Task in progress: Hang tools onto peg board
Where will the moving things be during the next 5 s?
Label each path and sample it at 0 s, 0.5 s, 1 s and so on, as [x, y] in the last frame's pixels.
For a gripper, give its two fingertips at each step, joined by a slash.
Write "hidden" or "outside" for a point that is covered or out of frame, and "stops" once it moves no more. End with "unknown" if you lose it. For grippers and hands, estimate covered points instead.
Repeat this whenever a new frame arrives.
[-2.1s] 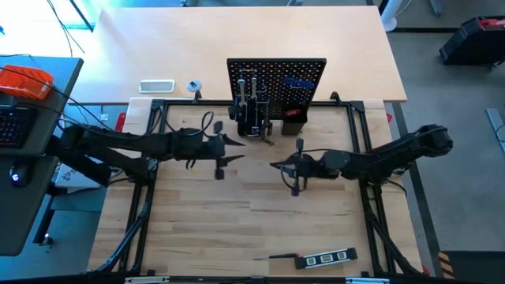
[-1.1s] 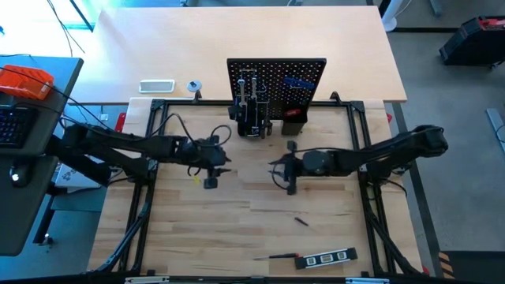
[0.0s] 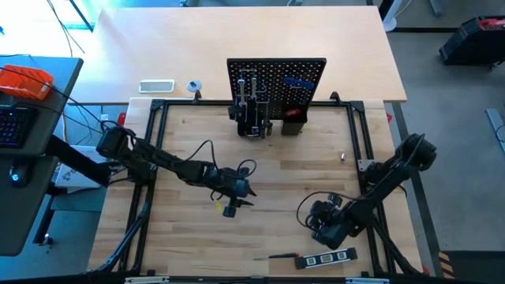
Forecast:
slim dark metal bit: hidden hidden hidden hidden hidden [284, 175] [265, 158] hidden hidden hidden hidden
robot's left gripper: [256, 196]/[254, 204] [256, 198]/[253, 206] [256, 198]/[253, 206] [256, 198]/[253, 206] [262, 189]/[260, 197] [256, 164]/[256, 173] [232, 152]/[234, 160] [228, 155]/[230, 162] stops
robot's right gripper: [312, 222]/[316, 213] [315, 216]/[321, 208] [312, 216]/[318, 210] [311, 211]/[312, 210] [303, 198]/[303, 197] [284, 178]/[285, 177] [261, 158]/[261, 157] [237, 139]/[238, 138] [237, 132]/[238, 131] [241, 128]/[242, 127] [244, 129]/[245, 128]

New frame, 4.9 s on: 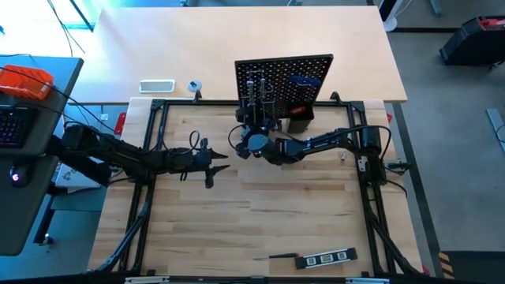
black pegboard: [281, 92] [281, 92] [281, 92] [281, 92] [281, 92] [281, 92] [281, 92] [281, 92] [281, 92] [282, 92] [294, 92]
slim dark metal bit: hidden [239, 140] [233, 146] [232, 153] [232, 156] [231, 157] [237, 153] [246, 144] hidden hidden hidden
robot's left gripper: [229, 158]/[230, 165] [229, 151]/[231, 159] [232, 156]/[232, 164] [233, 153]/[233, 161] [234, 153]/[234, 160] [235, 158]/[235, 159] [235, 157]/[235, 158] [245, 143]/[246, 144] [262, 133]/[262, 134] [259, 131]/[259, 131] [264, 132]/[264, 133]
robot's right gripper: [244, 128]/[245, 126] [239, 140]/[239, 139] [236, 147]/[236, 146] [228, 152]/[229, 151] [226, 155]/[227, 154] [227, 155]/[228, 154] [237, 157]/[239, 152] [260, 178]/[263, 172] [279, 192]/[282, 186] [286, 196]/[288, 190] [286, 200]/[289, 195]

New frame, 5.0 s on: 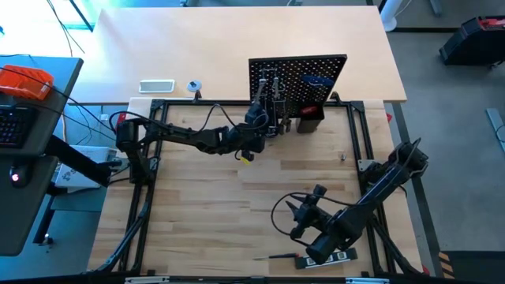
robot's left gripper: [264, 132]/[264, 133] [264, 131]/[264, 134] [264, 123]/[264, 129] [270, 137]/[269, 143] [272, 166]/[270, 172] [268, 183]/[265, 189] [267, 183]/[265, 189] [268, 186]/[265, 192] [265, 191]/[262, 196] [264, 195]/[261, 200] [260, 200]/[257, 205]
robot's right gripper: [286, 200]/[289, 195] [286, 201]/[289, 196] [286, 202]/[289, 197] [300, 201]/[303, 196] [324, 189]/[329, 186] [327, 176]/[334, 172] [335, 156]/[343, 154] [335, 151]/[343, 152] [336, 154]/[343, 157] [339, 149]/[345, 153] [339, 156]/[345, 161]

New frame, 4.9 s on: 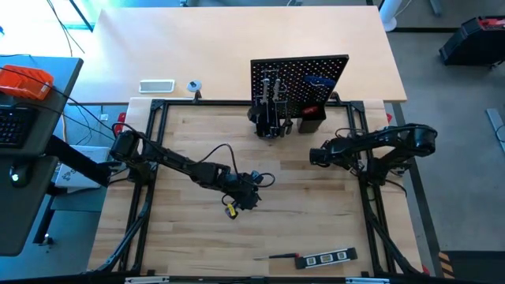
robot's left gripper: [261, 200]/[257, 205] [259, 200]/[256, 205] [263, 182]/[260, 188] [270, 165]/[268, 172] [273, 152]/[273, 158] [275, 144]/[275, 160] [276, 148]/[277, 165] [276, 147]/[277, 164] [276, 143]/[279, 160] [276, 146]/[278, 157] [276, 151]/[277, 158]
robot's right gripper: [340, 157]/[346, 161] [337, 157]/[339, 158] [313, 158]/[315, 159] [291, 155]/[293, 155] [279, 158]/[281, 157] [277, 160]/[279, 158] [276, 156]/[278, 154] [275, 155]/[276, 153] [270, 153]/[272, 152] stops

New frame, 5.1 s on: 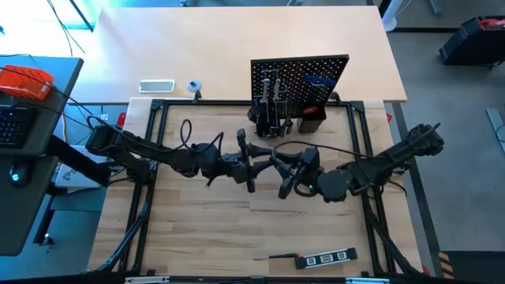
robot's left gripper: [276, 151]/[277, 158] [271, 143]/[271, 149] [271, 134]/[270, 138] [271, 125]/[271, 130] [268, 123]/[268, 128] [265, 120]/[264, 127] [267, 126]/[266, 133] [257, 136]/[257, 144] [253, 203]/[248, 212] [259, 235]/[253, 244] [263, 241]/[258, 250]
robot's right gripper: [271, 159]/[274, 155] [282, 176]/[287, 169] [288, 198]/[292, 191] [288, 204]/[292, 196] [290, 207]/[294, 199] [291, 207]/[295, 199] [291, 211]/[295, 203] [296, 226]/[298, 217] [292, 258]/[292, 249] [289, 265]/[289, 256] [287, 254]/[287, 250]

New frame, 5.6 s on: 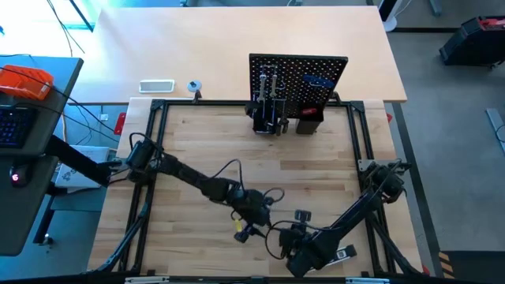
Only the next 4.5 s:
black and red screwdriver: hidden hidden hidden [287, 213] [293, 208] [296, 204] [295, 200] [294, 199] [294, 193] [293, 185]
robot's left gripper: [272, 230]/[266, 239] [277, 221]/[272, 229] [276, 218]/[275, 219] [286, 214]/[285, 215] [298, 211]/[298, 212] [300, 211]/[300, 212] [299, 205]/[299, 207] [299, 203]/[299, 204] [300, 203]/[299, 204] [302, 189]/[299, 195]
robot's right gripper: [289, 233]/[289, 231] [284, 223]/[284, 221] [284, 218]/[284, 216] [294, 222]/[298, 213] [299, 225]/[305, 214] [297, 219]/[304, 209] [299, 214]/[306, 203] [294, 204]/[301, 194] [295, 201]/[297, 197] [292, 185]/[294, 183]

